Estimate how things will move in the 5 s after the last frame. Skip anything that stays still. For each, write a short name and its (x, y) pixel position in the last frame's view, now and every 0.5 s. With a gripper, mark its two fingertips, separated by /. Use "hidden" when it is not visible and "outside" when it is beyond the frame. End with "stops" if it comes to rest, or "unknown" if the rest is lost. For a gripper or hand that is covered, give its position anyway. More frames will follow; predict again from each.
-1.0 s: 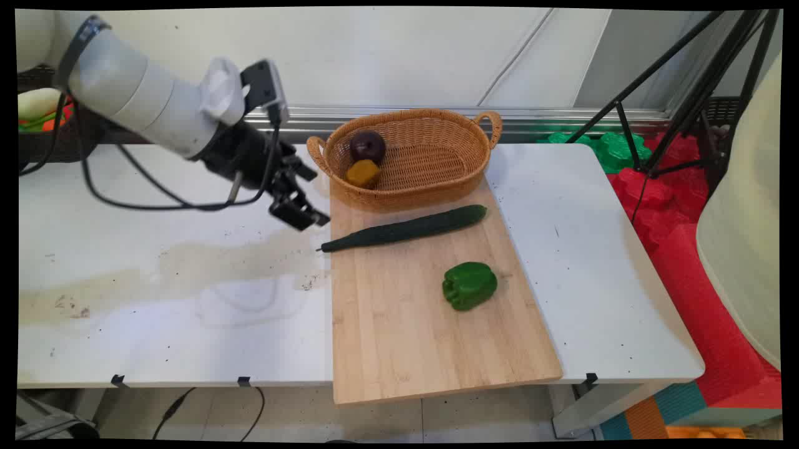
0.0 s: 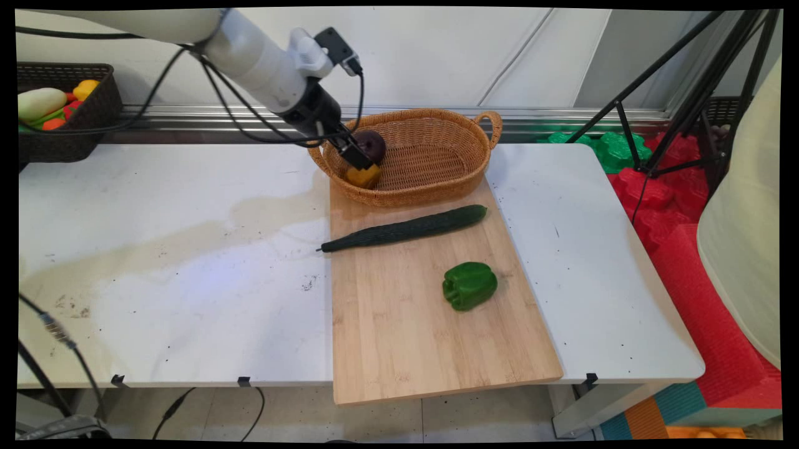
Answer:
yellow potato: (362, 173) (362, 173) (362, 173) (364, 169) (367, 163) (376, 145) (380, 156) (375, 204) (378, 245) (385, 265) (388, 271)
black robot gripper: (368, 166)/(352, 135) (380, 173)/(361, 143) (380, 183)/(362, 157) (383, 175)/(367, 154) (387, 165)/(372, 149) (397, 148)/(382, 132) (399, 164)/(385, 146) (393, 213)/(381, 191) (394, 255)/(383, 232) (400, 278)/(390, 254) (403, 284)/(393, 261)

